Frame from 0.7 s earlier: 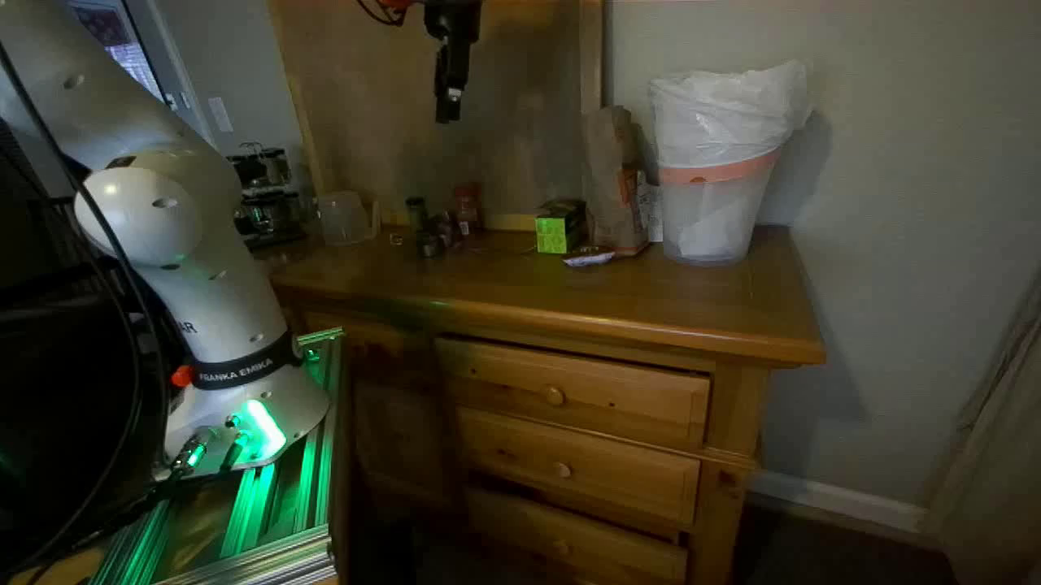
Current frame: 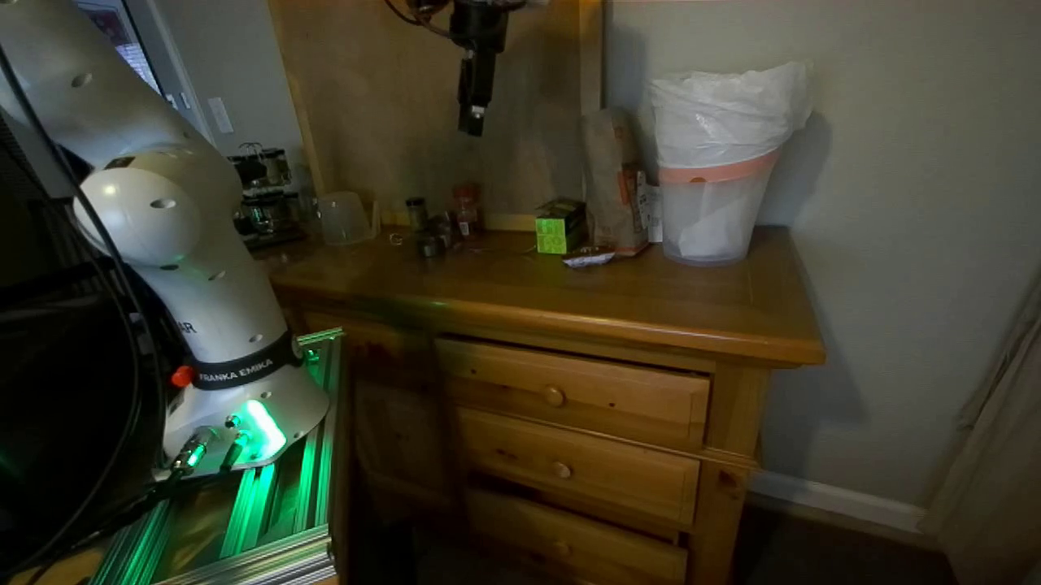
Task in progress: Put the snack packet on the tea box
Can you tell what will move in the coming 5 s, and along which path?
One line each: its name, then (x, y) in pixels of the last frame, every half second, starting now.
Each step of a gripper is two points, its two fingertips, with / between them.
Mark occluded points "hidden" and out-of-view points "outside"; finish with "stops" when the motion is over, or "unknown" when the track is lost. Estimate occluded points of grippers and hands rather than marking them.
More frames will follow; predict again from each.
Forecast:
small white snack packet: (589, 258) (589, 258) (589, 258) (589, 258) (589, 258) (589, 258) (589, 258) (589, 258) (579, 253) (544, 233) (504, 200)
gripper: (474, 133)/(466, 131) (507, 203)/(502, 183) (528, 209)/(523, 186) (561, 240)/(559, 209) (561, 247)/(561, 214) (564, 255)/(566, 224) (574, 264)/(576, 242) (579, 263)/(579, 255) (580, 254)/(580, 253) (536, 232)/(536, 231) (498, 196)/(498, 195)

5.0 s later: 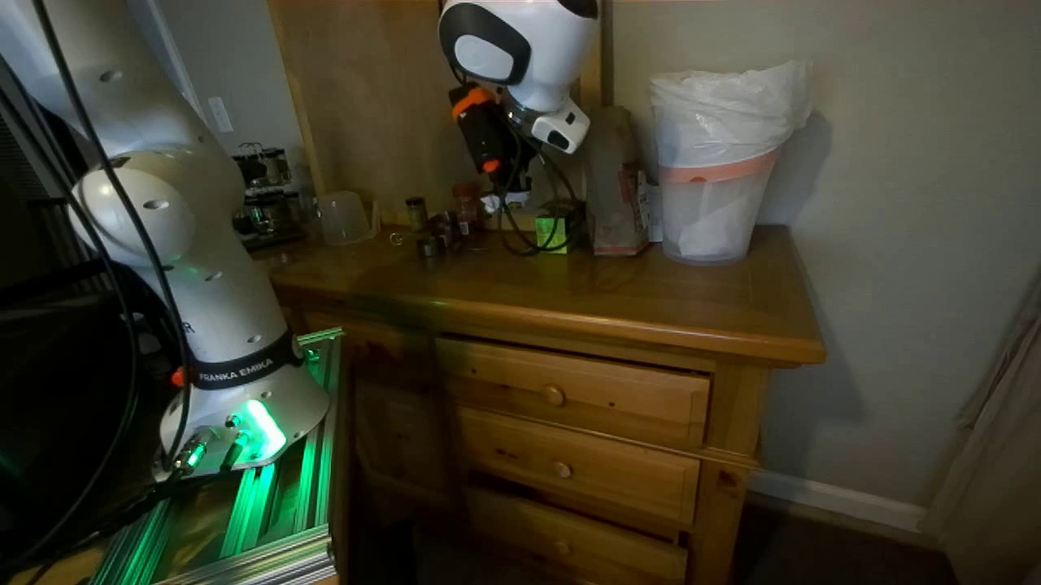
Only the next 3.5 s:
small white snack packet: (504, 200) (516, 191) (527, 183) (540, 178) (551, 185) (557, 197) stops
gripper: (498, 196)/(498, 195) (506, 172)/(506, 171) (519, 165)/(519, 165) (531, 177)/(531, 177) (544, 180)/(544, 179) (548, 200)/(548, 194) (556, 213)/(558, 187) (531, 226)/(524, 194)

